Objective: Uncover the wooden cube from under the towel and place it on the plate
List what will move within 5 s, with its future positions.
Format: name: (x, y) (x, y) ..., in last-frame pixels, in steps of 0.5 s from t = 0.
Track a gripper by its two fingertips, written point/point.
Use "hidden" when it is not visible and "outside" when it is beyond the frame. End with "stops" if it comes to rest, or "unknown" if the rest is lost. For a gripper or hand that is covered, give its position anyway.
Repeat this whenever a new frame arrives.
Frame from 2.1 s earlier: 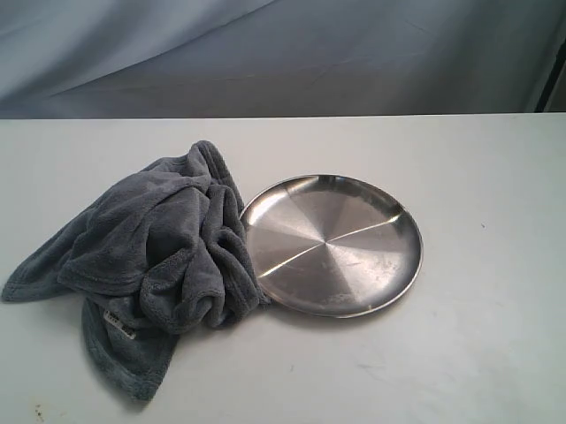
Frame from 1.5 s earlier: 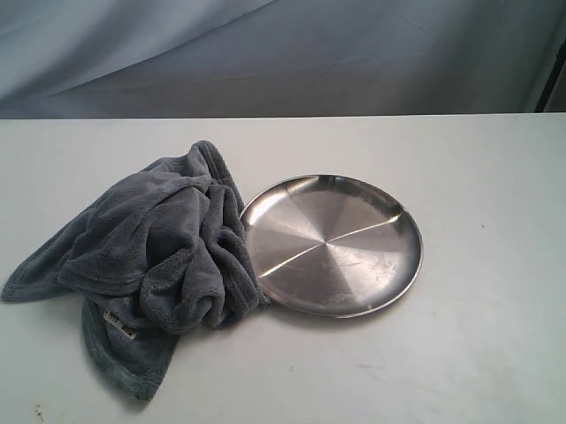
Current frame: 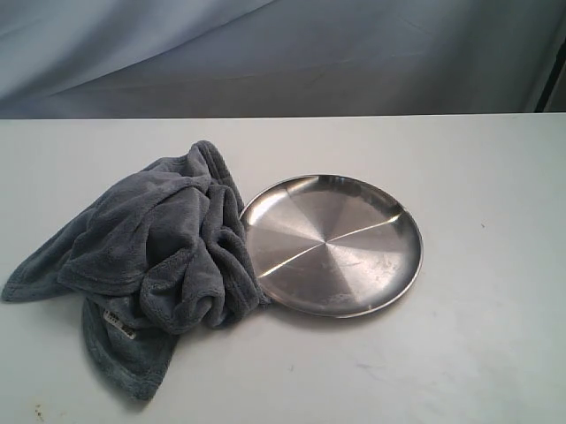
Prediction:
robot's left gripper: outside outside outside outside outside (88, 357)/(88, 357) (122, 301)/(122, 301) (180, 237)/(180, 237) (198, 192)/(198, 192) (110, 165)/(110, 165) (52, 157)/(53, 157)

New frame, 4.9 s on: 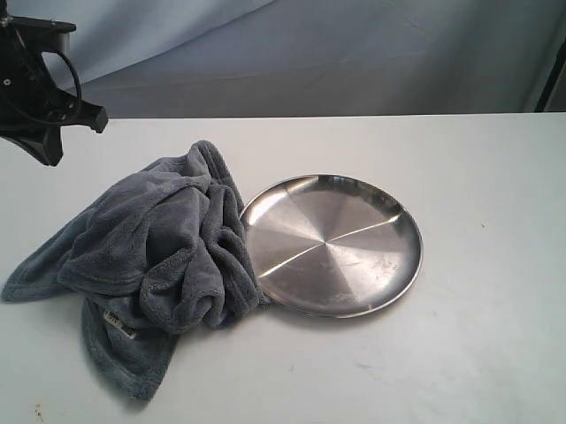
robot's left gripper: (55, 158)/(56, 158) (38, 209)/(38, 209) (60, 254)/(60, 254) (130, 277)/(130, 277) (176, 291)/(177, 292) (176, 294)/(221, 319) (189, 292)/(233, 331) (206, 314)/(217, 323) (210, 299)/(214, 303) (211, 212)/(216, 215) (198, 168)/(203, 171)

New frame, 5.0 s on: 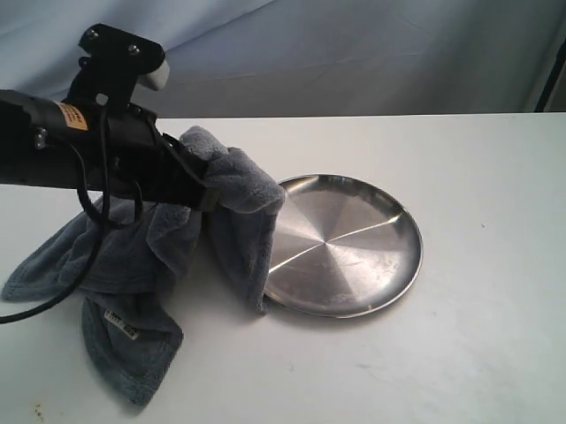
grey towel: (146, 249) (141, 241) (136, 233) (133, 226) (130, 219) (112, 228) (98, 243) (94, 258) (87, 265) stops
robot's left gripper: (198, 168)/(203, 171) (140, 142)/(146, 144) (111, 119)/(118, 120) (109, 107)/(115, 108) (105, 87)/(112, 87) (28, 90)/(35, 89) (11, 148)/(18, 147) outside outside outside outside

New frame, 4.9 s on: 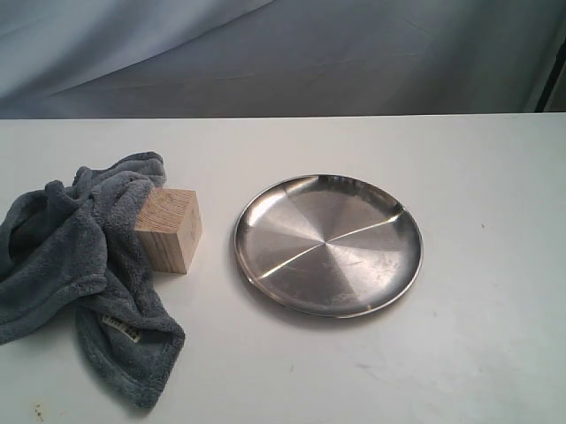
robot's left gripper: outside outside/(39, 218) (44, 221)/(106, 227) (106, 200)/(162, 209) (144, 205)/(160, 208) (147, 207)/(148, 207) (114, 192)/(115, 192) (100, 206)/(141, 212) (123, 210)/(125, 210) (113, 192)/(115, 192) (65, 202)/(67, 202)

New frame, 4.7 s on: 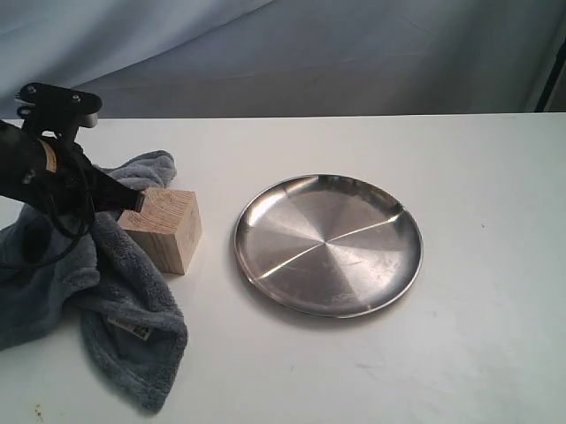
grey towel: (87, 272) (80, 268) (67, 277) stops
robot's left gripper: (99, 199)/(101, 199) (41, 211)/(43, 212) outside outside/(26, 263) outside/(45, 212) (70, 160)/(138, 175) (97, 134)/(177, 149) (124, 168)/(196, 182) (134, 202)/(202, 214) (134, 216)/(201, 227) (140, 217)/(195, 226)

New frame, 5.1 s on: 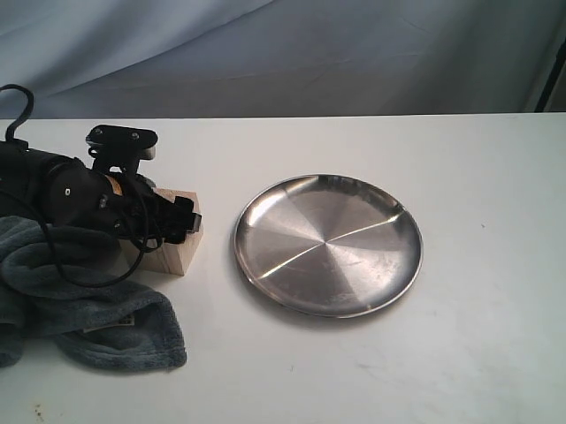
wooden cube: (160, 231) (160, 231) (154, 230) (151, 240) (148, 243) stops
robot's left gripper: (140, 217)/(195, 226) (140, 217)/(195, 226) (136, 211)/(192, 221) (136, 212)/(191, 222) (129, 213)/(184, 227) (127, 231)/(179, 251) (128, 237)/(179, 258) (131, 235)/(180, 258) (136, 241)/(184, 265) (136, 241)/(184, 265) (131, 244)/(180, 268)

